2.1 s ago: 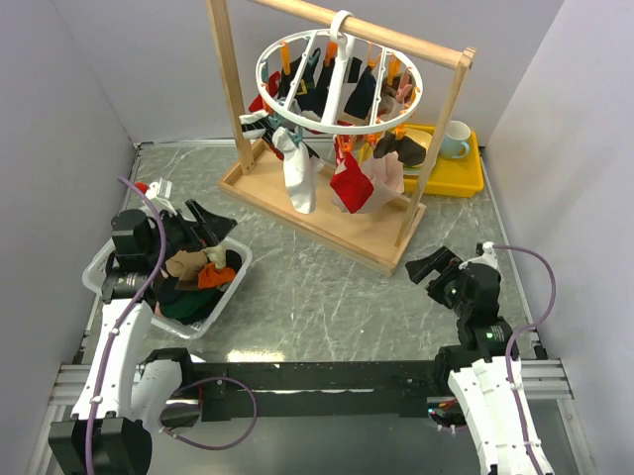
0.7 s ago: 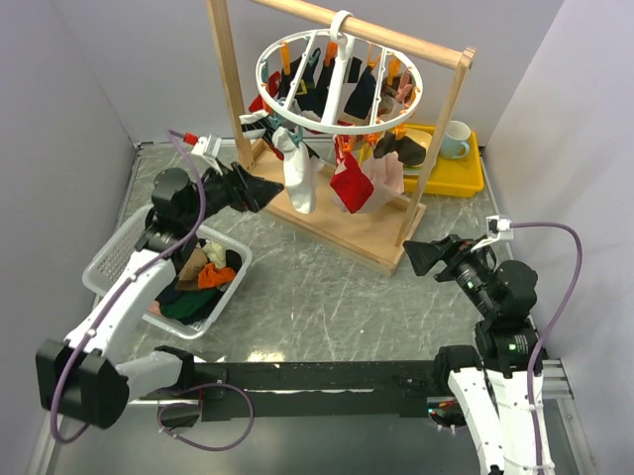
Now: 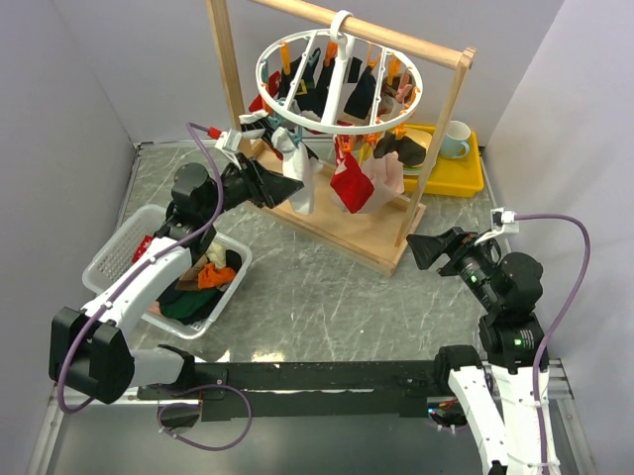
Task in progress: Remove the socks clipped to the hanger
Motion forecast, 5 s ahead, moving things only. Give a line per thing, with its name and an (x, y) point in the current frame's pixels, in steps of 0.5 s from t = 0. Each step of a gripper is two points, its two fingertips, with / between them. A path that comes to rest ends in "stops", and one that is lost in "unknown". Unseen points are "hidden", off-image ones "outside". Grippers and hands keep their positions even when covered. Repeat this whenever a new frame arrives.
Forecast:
white sock: (298, 171) (293, 168) (284, 171) (282, 172) (280, 175) (278, 179) (280, 181) (285, 182) (292, 188) (294, 192) (292, 204)
red Santa sock: (266, 100) (266, 100) (266, 100) (266, 100) (266, 98) (269, 93) (271, 92) (261, 105) (261, 116) (261, 120) (262, 128)
robot's left gripper: (291, 179)/(302, 183) (298, 178)/(298, 178) (290, 178)/(290, 178) (288, 179)/(288, 179) (284, 178)/(284, 178) (283, 182)/(283, 182) (286, 187)/(286, 187) (291, 190)/(291, 190) (299, 196)/(299, 196) (304, 201)/(304, 201) (302, 202)/(302, 202)
robot's right gripper: (409, 234)/(436, 235) (410, 232)/(436, 234) (393, 218)/(418, 217) (332, 186)/(359, 181) (293, 150)/(326, 145) (271, 139)/(305, 136) (272, 131)/(305, 131) (297, 146)/(332, 150) (282, 147)/(318, 151) (288, 137)/(323, 142) (300, 138)/(310, 139)

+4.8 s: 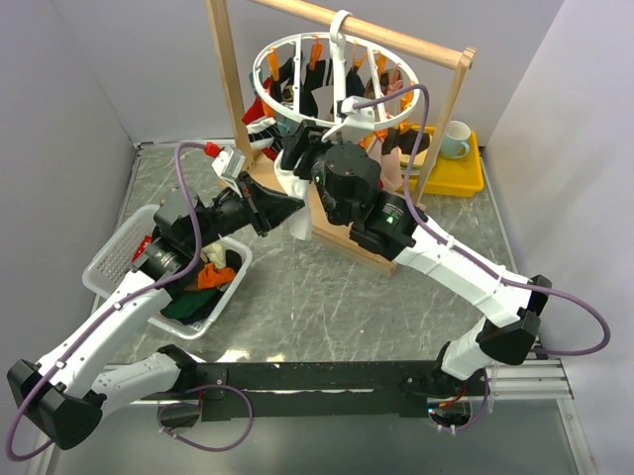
white sock: (295, 194) (285, 223) (275, 253) (225, 252) (190, 267) (186, 273) (182, 278) (179, 282) stops
black striped sock: (283, 145) (296, 152) (308, 158) (310, 159) (309, 159) (310, 160) (311, 160) stops
red Santa sock: (261, 123) (265, 137) (270, 151) (273, 148) stops
robot's left gripper: (303, 201)/(303, 201) (297, 209)/(297, 209) (279, 237)/(279, 237) (222, 233)/(222, 233) (172, 237)/(172, 237) (150, 247)/(163, 234) (182, 227)/(209, 210) (253, 197)/(275, 196) (265, 168)/(285, 167) (275, 153)/(284, 153) (287, 160)/(287, 160)
robot's right gripper: (288, 135)/(314, 138) (312, 140)/(322, 142) (324, 141)/(338, 143) (331, 167)/(359, 168) (381, 208)/(407, 207) (395, 227)/(422, 223) (384, 240)/(415, 234) (371, 244)/(403, 237) (371, 245)/(402, 237) (373, 246)/(404, 239) (374, 236)/(405, 228)

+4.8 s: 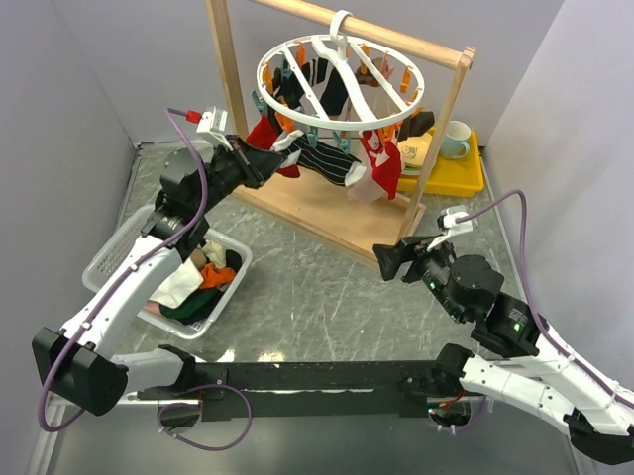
black striped sock: (320, 159) (310, 161) (303, 165) (301, 169) (303, 171) (300, 171) (299, 172) (306, 172) (309, 181) (281, 212) (240, 215)
grey sock: (282, 144) (283, 144) (282, 144) (280, 144) (279, 144) (277, 144) (276, 143) (274, 144) (279, 143) (292, 149) (298, 154)
robot's left gripper: (285, 155)/(285, 155) (289, 161)/(289, 161) (287, 164)/(287, 164) (284, 163)/(284, 163) (288, 167)/(288, 167) (286, 163)/(286, 163) (287, 165)/(287, 165) (291, 170)/(291, 170) (293, 179)/(293, 179) (286, 197)/(286, 197) (246, 203)/(246, 203)
robot's right gripper: (374, 244)/(405, 237) (365, 218)/(397, 206) (328, 186)/(355, 172) (332, 180)/(358, 161) (327, 174)/(348, 159) (313, 165)/(331, 150) (294, 157)/(316, 148) (298, 139)/(315, 138) (307, 133)/(314, 133) (315, 134)/(322, 133) (325, 148)/(352, 142)

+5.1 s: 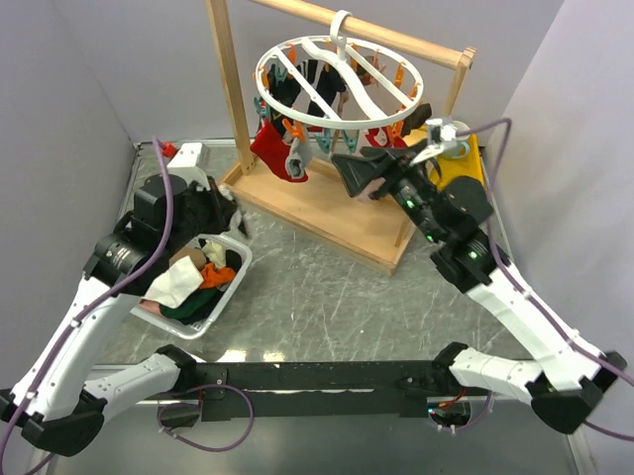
black striped sock: (233, 213) (192, 231) (170, 246) (179, 244) (183, 236) (183, 235) (183, 235) (183, 235) hidden hidden (183, 235)
grey sock: (298, 154) (289, 148) (283, 144) (284, 146) (284, 146) (286, 147) (290, 149) (302, 155) (328, 169) (342, 177) (356, 185)
red Santa sock: (275, 151) (272, 148) (269, 146) (271, 148) (271, 148) (271, 147) (272, 147) (278, 149) (290, 154) (294, 159) (297, 163)
robot's left gripper: (233, 205)/(233, 205) (170, 224)/(170, 224) (143, 232)/(177, 217) (196, 206)/(227, 202) (236, 194)/(261, 193) (251, 152)/(279, 154) (277, 149)/(278, 149) (296, 160)/(296, 160) (324, 171)/(324, 171) (348, 183)/(348, 183) (357, 183)/(357, 183)
robot's right gripper: (336, 154)/(363, 147) (371, 189)/(403, 179) (372, 218)/(403, 208) (362, 229)/(392, 217) (352, 239)/(382, 235) (352, 244)/(379, 235) (353, 246)/(381, 234) (350, 207)/(378, 199) (351, 165)/(379, 162) (335, 156)/(366, 150) (336, 153)/(367, 146)

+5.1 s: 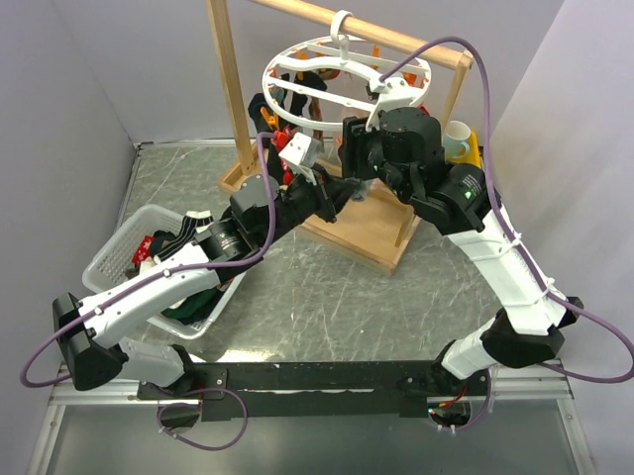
grey sock: (358, 185) (359, 186) (361, 188) (361, 190) (361, 193) (349, 209) (283, 211) (208, 217) (205, 232) (204, 243) (203, 250)
red Santa sock: (298, 163) (300, 162) (301, 163) (305, 164) (310, 162) (312, 165) (320, 167) (326, 169) (317, 168) (310, 168) (309, 166)
robot's left gripper: (358, 184)/(358, 184) (360, 185)/(360, 185) (361, 188)/(361, 188) (363, 186)/(363, 186) (365, 189)/(365, 189) (351, 219)/(351, 219) (284, 216)/(284, 216) (208, 224)/(208, 224) (176, 243)/(176, 243) (200, 220)/(231, 216) (253, 183)/(276, 189)
robot's right gripper: (340, 150)/(365, 145) (344, 144)/(352, 142) (332, 146)/(366, 138) (340, 146)/(360, 140) (346, 139)/(359, 135) (347, 143)/(359, 140) (352, 143)/(363, 140) (347, 148)/(380, 141) (361, 152)/(396, 146) (362, 155)/(396, 150) (359, 159)/(391, 154)

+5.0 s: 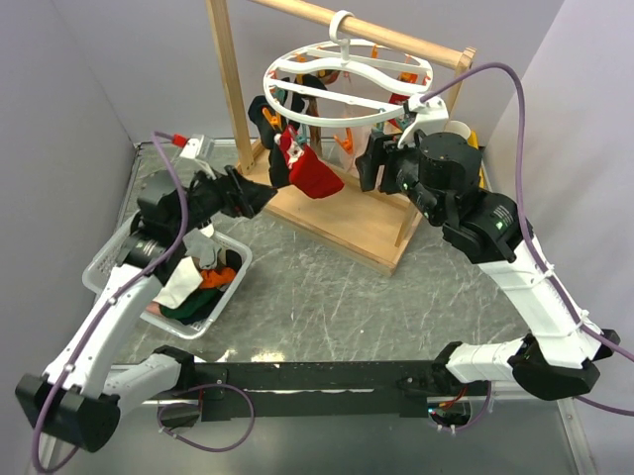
red Santa sock: (309, 166) (312, 166) (319, 170) (325, 177) (329, 184) (334, 190) (338, 194) (317, 231) (255, 233) (211, 240) (173, 251)
robot's left gripper: (253, 183)/(276, 189) (297, 174)/(310, 178) (306, 174)/(306, 174) (316, 181)/(316, 181) (318, 186)/(318, 186) (328, 194)/(328, 194) (332, 198)/(332, 198) (311, 236)/(311, 236) (249, 234)/(249, 234) (181, 229)/(181, 229) (148, 234)/(180, 214)
robot's right gripper: (359, 159)/(391, 154) (360, 161)/(392, 156) (349, 173)/(377, 165) (312, 152)/(342, 141) (302, 149)/(334, 139) (306, 147)/(332, 140) (317, 141)/(326, 139) (321, 144)/(331, 142) (339, 145)/(348, 144) (367, 144)/(376, 143) (380, 149)/(400, 149)

